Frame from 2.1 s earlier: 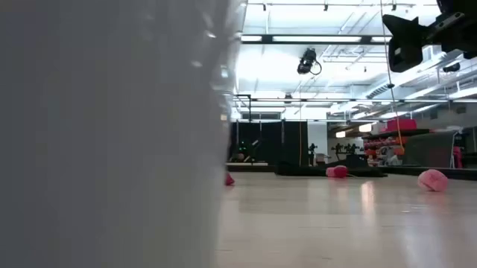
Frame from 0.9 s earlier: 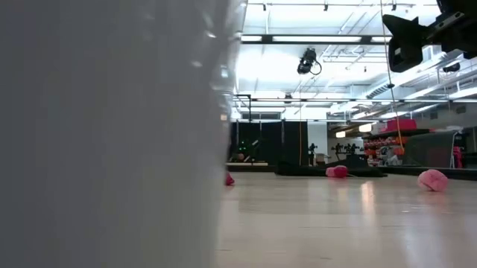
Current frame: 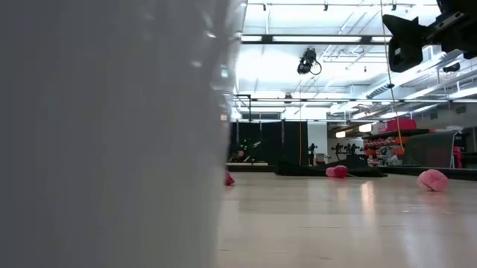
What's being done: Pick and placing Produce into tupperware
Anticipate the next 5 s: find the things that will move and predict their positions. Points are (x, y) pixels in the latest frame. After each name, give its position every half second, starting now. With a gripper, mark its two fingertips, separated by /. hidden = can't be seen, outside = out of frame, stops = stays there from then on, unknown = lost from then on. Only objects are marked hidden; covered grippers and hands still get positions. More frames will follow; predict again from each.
black robot gripper: (383, 19)/(385, 16) (383, 19)/(385, 16) (383, 19)/(385, 16) (380, 21)/(381, 17) (363, 28)/(363, 22) (346, 35)/(345, 27) (333, 55)/(331, 46) (333, 123)/(336, 120) (334, 166)/(339, 166) (335, 172)/(340, 171) (336, 178)/(341, 176)

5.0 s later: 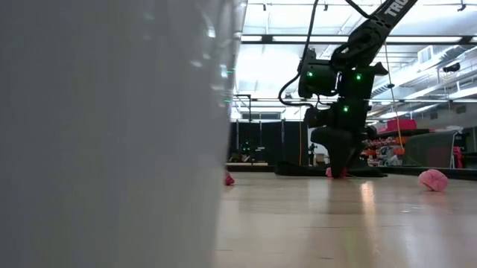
dark pink toy produce: (341, 172) (329, 159) (303, 104) (272, 23) (251, 10) hidden hidden hidden hidden hidden hidden
black robot gripper: (336, 178)/(341, 176) (325, 164)/(331, 162) (300, 108)/(304, 108) (267, 24)/(273, 25) (243, 9)/(251, 13) outside outside outside outside outside outside

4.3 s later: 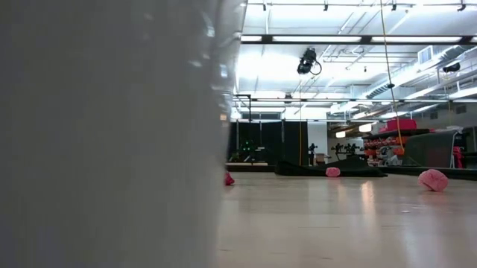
light pink toy produce: (432, 180) (432, 180) (432, 180) (432, 180) (431, 180) (430, 180) (392, 163) hidden hidden hidden hidden
black robot gripper: outside outside outside (430, 179)/(428, 174) (428, 187)/(429, 183) (426, 191)/(429, 188) (388, 171)/(394, 170) outside outside (185, 25)/(201, 39) outside

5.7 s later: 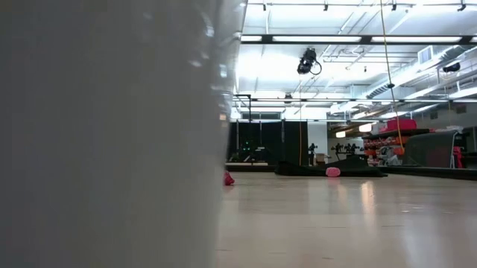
white plastic container: (114, 130) (114, 130) (114, 130) (114, 130) (113, 130) (113, 130) (112, 130) (117, 131) (123, 131) (128, 131) (139, 132)
black robot gripper: outside outside (233, 2)/(244, 16) (248, 16)/(255, 28) (249, 17)/(256, 28) (250, 18)/(256, 29) (250, 19)/(257, 30) (250, 19)/(257, 30) (250, 19)/(257, 30) (250, 19)/(257, 30) outside

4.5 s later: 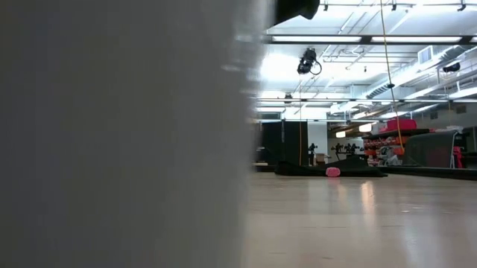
white plastic container: (128, 131) (139, 132) (150, 132) (154, 132) (154, 132) (154, 132) (154, 132) (169, 132) (183, 132) (153, 132) (142, 131)

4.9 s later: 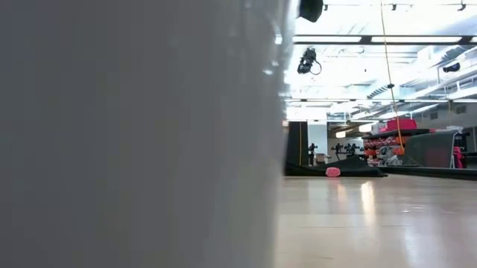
black robot gripper: (255, 22)/(262, 33) (255, 23)/(262, 33) (255, 23)/(262, 33) (256, 23)/(262, 33) (256, 23)/(262, 33) (256, 23)/(262, 33) (256, 23)/(262, 33) (256, 23)/(262, 33) (271, 30)/(278, 39) (288, 35)/(294, 43) (288, 35)/(294, 43)

